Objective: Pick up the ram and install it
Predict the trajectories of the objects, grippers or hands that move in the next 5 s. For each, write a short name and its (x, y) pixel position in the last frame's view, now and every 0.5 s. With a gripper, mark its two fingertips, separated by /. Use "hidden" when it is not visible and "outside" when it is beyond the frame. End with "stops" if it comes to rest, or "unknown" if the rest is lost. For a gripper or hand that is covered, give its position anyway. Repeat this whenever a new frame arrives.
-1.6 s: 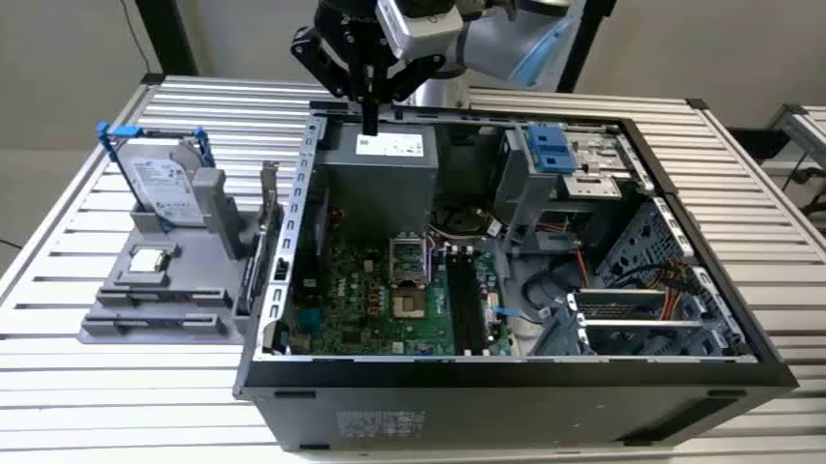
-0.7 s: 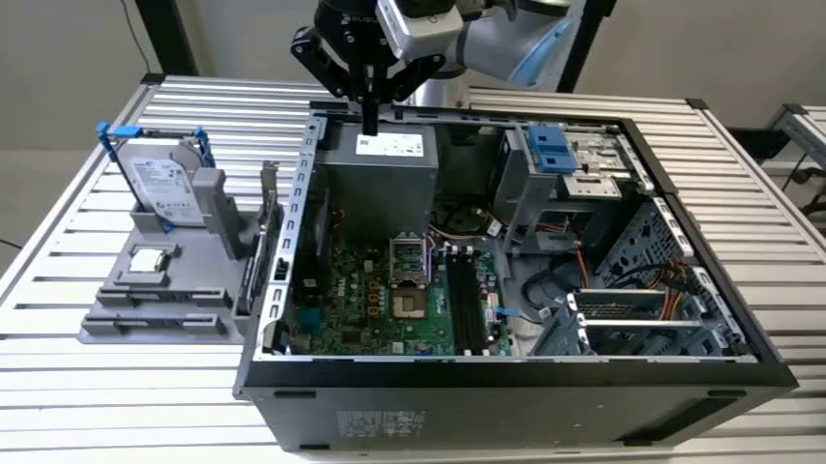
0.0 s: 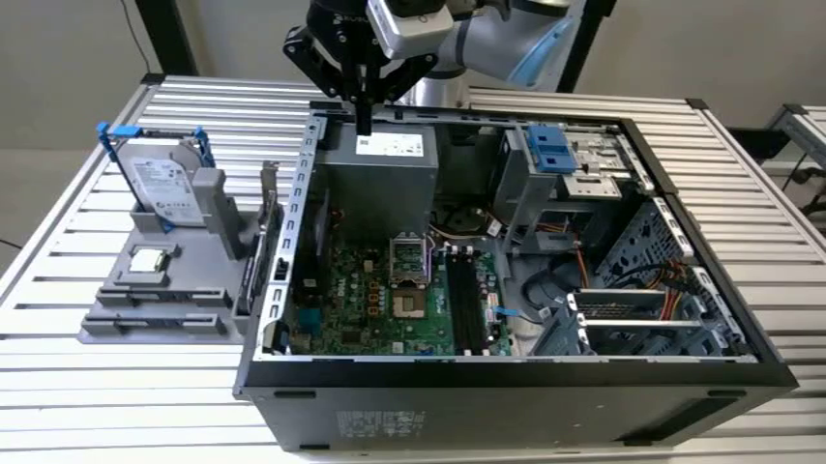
gripper: (367, 129)/(367, 129) (362, 129)/(362, 129) (355, 129)/(355, 129) (348, 128)/(348, 128) (340, 128)/(340, 128) (333, 128)/(333, 128) (326, 127)/(326, 127) (317, 127)/(317, 127) (309, 126)/(309, 126) (300, 125)/(300, 125) (291, 125)/(291, 125)

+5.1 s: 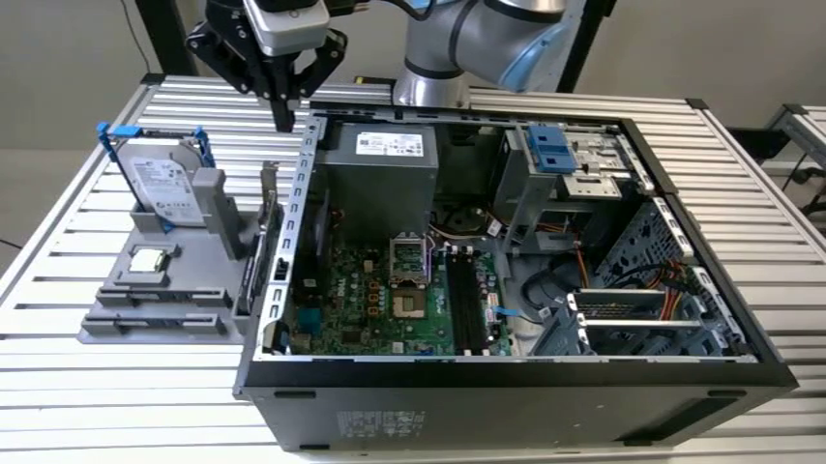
gripper: (289, 125)/(289, 125) (280, 124)/(280, 124) (271, 123)/(271, 123) (261, 123)/(261, 123) (252, 122)/(252, 122) (242, 121)/(242, 121) (231, 121)/(231, 121) (221, 120)/(221, 120) (212, 119)/(212, 119) (204, 119)/(204, 119) (197, 118)/(197, 118)

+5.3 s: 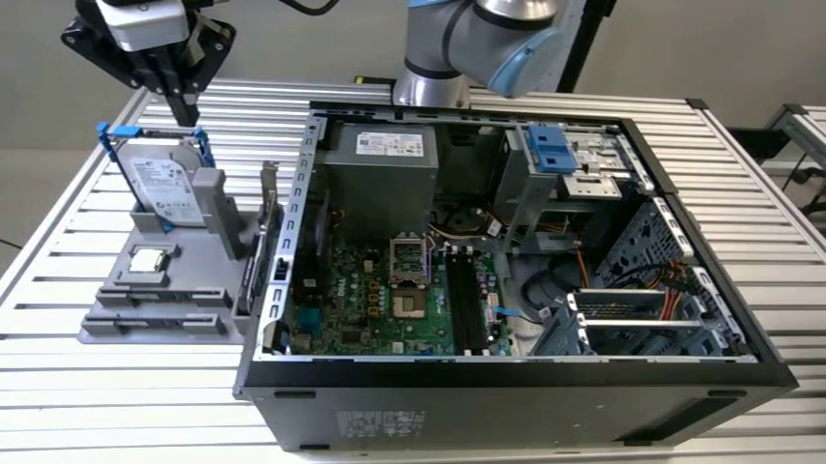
gripper: (192, 118)/(192, 118) (181, 117)/(181, 117) (171, 117)/(171, 117) (160, 116)/(160, 116) (149, 116)/(149, 116) (137, 115)/(137, 115) (127, 115)/(127, 115) (118, 114)/(118, 114) (116, 114)/(116, 114) (115, 116)/(115, 116) (111, 121)/(111, 121)

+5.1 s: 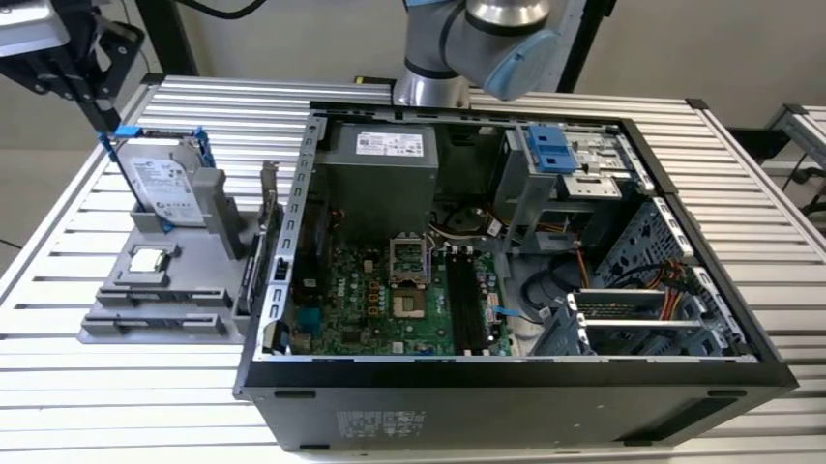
gripper: (110, 123)/(110, 123) (106, 129)/(106, 129) (100, 138)/(100, 138) (95, 146)/(95, 146) (91, 152)/(91, 152) (87, 159)/(87, 159) (83, 166)/(83, 166) (80, 173)/(80, 173) stops

